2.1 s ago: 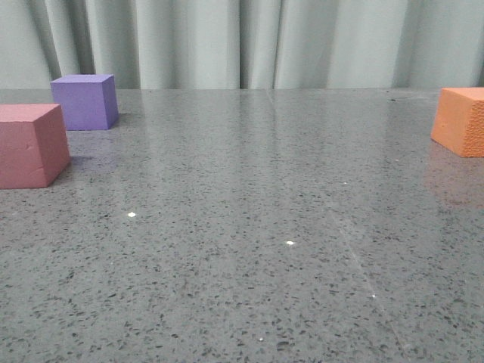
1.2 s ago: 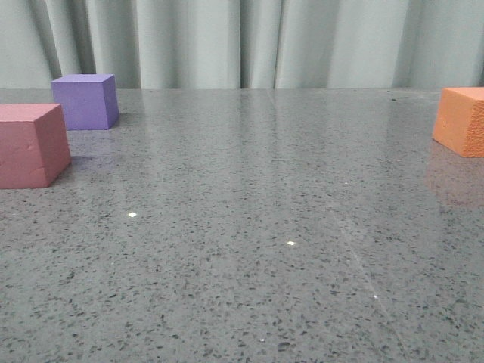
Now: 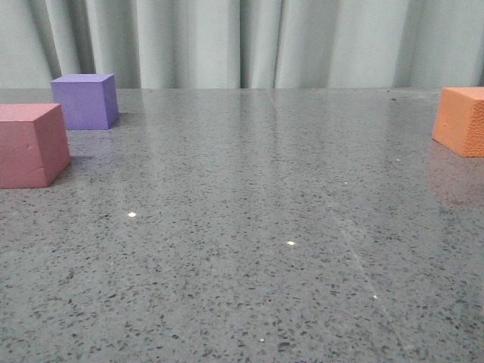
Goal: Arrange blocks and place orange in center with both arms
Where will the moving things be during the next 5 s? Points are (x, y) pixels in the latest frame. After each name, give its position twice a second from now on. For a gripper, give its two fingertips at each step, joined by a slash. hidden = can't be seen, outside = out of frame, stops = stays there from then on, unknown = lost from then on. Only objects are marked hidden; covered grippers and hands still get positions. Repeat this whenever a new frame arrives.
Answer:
orange foam block: (476, 122) (476, 122) (476, 122) (476, 122) (476, 122) (477, 122) (465, 109) (383, 64) (289, 92) (230, 110) (225, 116)
robot's right gripper: outside outside (456, 62)/outside (453, 69)/outside (461, 72)/outside (452, 114)/outside (458, 110)/outside (344, 45)/(386, 53) (237, 83)/(280, 87) (213, 106)/(255, 110) (198, 107)/(253, 112)

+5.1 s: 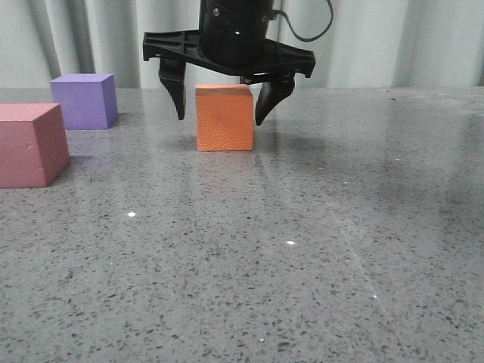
robot's right gripper: (197, 107)/(253, 112) (211, 0)/(273, 7) outside outside outside outside outside outside outside stops

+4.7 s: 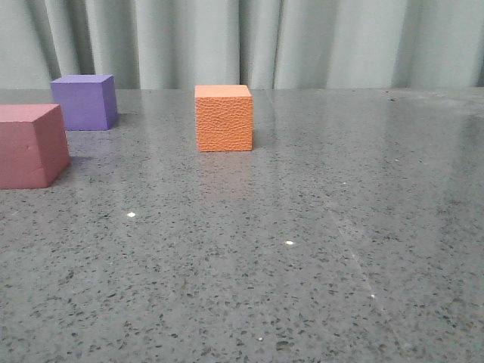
robot's left gripper: outside outside outside outside outside outside outside (205, 28)/(264, 26) (200, 33)/(260, 29) (194, 66)/(251, 65) (199, 98)/(254, 99)

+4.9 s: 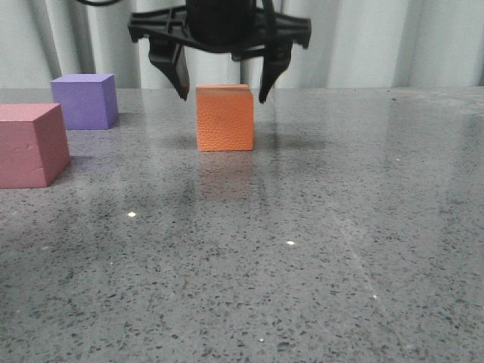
orange foam block: (224, 117) (224, 117) (223, 116) (223, 116) (170, 26) (67, 14) (29, 62) (36, 86) (44, 110) (54, 107) (56, 110)
robot's left gripper: (197, 87)/(253, 88) (199, 101)/(253, 103) (198, 99)/(252, 102) (209, 99)/(243, 100) outside/(190, 3) outside (10, 42)/(50, 43) (32, 64)/(70, 65) (33, 93)/(70, 94) (42, 91)/(78, 91) (48, 101)/(83, 102)

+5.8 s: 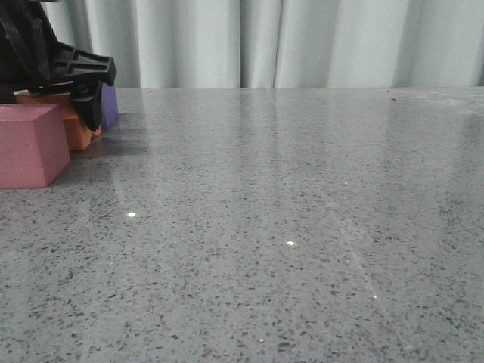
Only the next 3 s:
robot's left gripper: (30, 115)/(88, 117) outside/(48, 9) outside outside outside outside outside

